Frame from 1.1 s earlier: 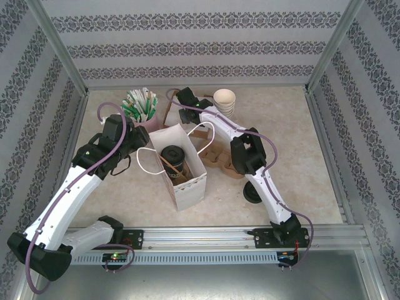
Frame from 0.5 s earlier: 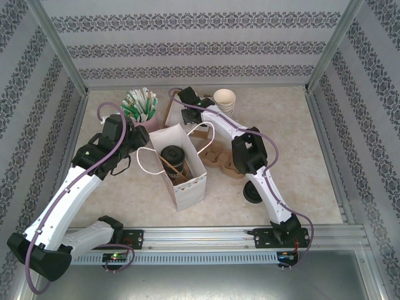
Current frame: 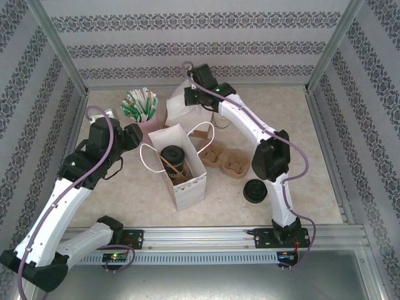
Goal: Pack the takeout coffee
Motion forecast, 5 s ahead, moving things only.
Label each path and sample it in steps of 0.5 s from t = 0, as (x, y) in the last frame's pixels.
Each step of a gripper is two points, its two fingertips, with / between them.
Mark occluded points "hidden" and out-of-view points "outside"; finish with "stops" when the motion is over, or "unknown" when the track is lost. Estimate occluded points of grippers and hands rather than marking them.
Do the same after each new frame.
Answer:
white paper napkin: (186, 103) (192, 78) (181, 119) (178, 133) (176, 156) (177, 159) stops
robot's left gripper: (124, 134)/(137, 129) (119, 133)/(134, 129) (131, 136)/(147, 133) (135, 139)/(151, 137) (136, 139)/(152, 137) (137, 139)/(152, 137) (138, 141)/(152, 138) (138, 141)/(152, 138) (117, 134)/(137, 131) (96, 137)/(123, 130) (93, 154)/(116, 146)
robot's right gripper: (190, 96)/(190, 96) (203, 77)/(203, 77) (196, 118)/(196, 117) (182, 144)/(183, 143) (179, 162)/(179, 161) (177, 160)/(178, 160) (176, 161)/(176, 161) (177, 165)/(179, 163) (179, 152)/(189, 141) (244, 123)/(274, 117) (276, 138)/(299, 144)

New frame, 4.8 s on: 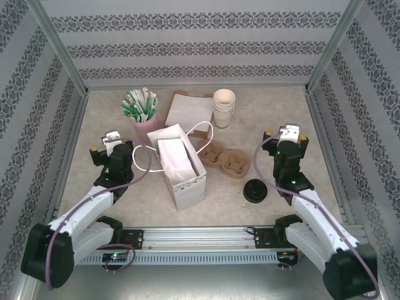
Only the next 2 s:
robot's left gripper: (97, 147)/(121, 140) (99, 153)/(121, 146) (111, 143)/(133, 140) (117, 140)/(138, 139) (118, 140)/(139, 140)
robot's right gripper: (271, 132)/(297, 135) (270, 137)/(292, 142) (260, 135)/(282, 137) stops

